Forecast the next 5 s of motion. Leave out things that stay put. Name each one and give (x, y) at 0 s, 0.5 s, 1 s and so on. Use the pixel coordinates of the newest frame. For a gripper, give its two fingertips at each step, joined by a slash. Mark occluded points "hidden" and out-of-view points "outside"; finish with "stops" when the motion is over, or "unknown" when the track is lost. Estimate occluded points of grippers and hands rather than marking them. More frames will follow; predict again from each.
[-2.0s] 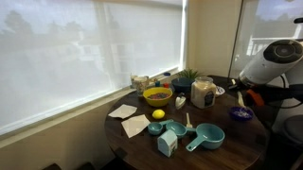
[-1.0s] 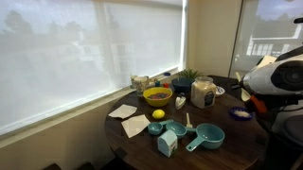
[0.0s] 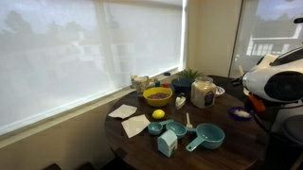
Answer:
cream plastic spoon: (245, 83) (240, 93) (241, 107) (225, 111) (213, 115) (209, 115) stops
gripper: (244, 77)/(241, 78) (244, 84)/(241, 85) (242, 97)/(239, 97) (230, 106)/(227, 106) (214, 111)/(211, 110) (213, 112)/(205, 110) (221, 105)/(203, 103) (225, 100)/(206, 100) (227, 103)/(209, 107) (232, 108)/(215, 112) (238, 108)/(221, 111)

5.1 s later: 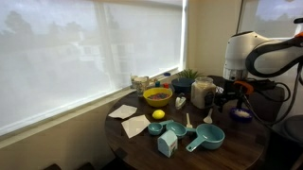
blue jar lid: (241, 114) (241, 114) (240, 114) (239, 113) (237, 112) (236, 109) (236, 103) (235, 100) (231, 93) (228, 83) (223, 73)
small heap of white rice: (241, 113) (241, 113) (241, 113) (239, 112) (238, 111) (237, 108) (237, 103) (236, 100) (232, 92) (228, 83) (225, 74)
gripper: (238, 108)/(221, 111) (239, 111)/(224, 113) (233, 112)/(226, 112) (231, 112)/(226, 112) (229, 111)/(228, 111) (228, 109)/(227, 109) (227, 103)/(226, 103) (226, 102)/(225, 102) (222, 94)/(222, 94) (222, 87)/(221, 87) (217, 74)/(216, 74)

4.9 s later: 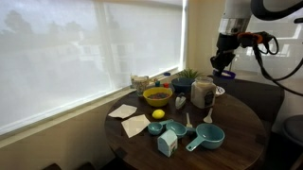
blue jar lid: (224, 74) (215, 69) (206, 73) (204, 73) (203, 74) (204, 73) (206, 73) stops
gripper: (218, 76)/(217, 76) (210, 70)/(209, 70) (202, 72)/(201, 72) (200, 73)/(199, 73) (200, 73)/(200, 73) (201, 71)/(201, 71) (206, 71)/(206, 71) (204, 68)/(204, 68) (205, 70)/(205, 70) (205, 69)/(205, 69) (207, 69)/(207, 68)

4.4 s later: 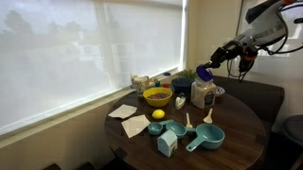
blue jar lid: (204, 73) (205, 71) (207, 70) (210, 69) (211, 70) (207, 72) (206, 74) (206, 72) (207, 70) stops
gripper: (205, 70)/(205, 69) (206, 69)/(206, 68) (210, 68)/(210, 67) (214, 64)/(214, 63) (215, 65)/(215, 65) (211, 66)/(211, 65) (209, 70)/(209, 69) (210, 67)/(210, 66) (211, 65)/(212, 65) stops

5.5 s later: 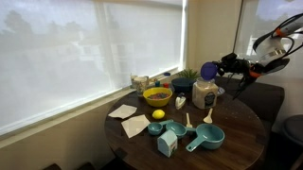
blue jar lid: (209, 71) (210, 71) (211, 72) (212, 72) (212, 72) (212, 72) (212, 72) (211, 71) (210, 72) (210, 69) (209, 64)
gripper: (213, 66)/(214, 65) (217, 62)/(217, 62) (217, 67)/(218, 66) (217, 67)/(217, 66) (218, 67)/(218, 67) (217, 66)/(218, 65) (217, 68)/(218, 67) (217, 65)/(218, 64) (215, 70)/(215, 69) (214, 64)/(214, 63) (213, 58)/(213, 57)

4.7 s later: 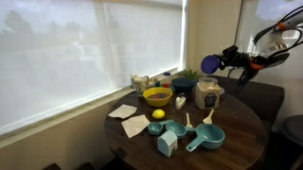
blue jar lid: (210, 65) (209, 64) (215, 72) (228, 87) (242, 100) (232, 108) (230, 111) (229, 115) (229, 120) (228, 124) (228, 124)
gripper: (214, 59)/(215, 58) (211, 57)/(212, 56) (215, 65)/(215, 65) (227, 84)/(227, 83) (241, 99)/(241, 100) (232, 109)/(231, 110) (228, 113)/(228, 113) (227, 116)/(227, 116) (227, 119)/(226, 120) (225, 112)/(222, 116) (227, 82)/(225, 86)

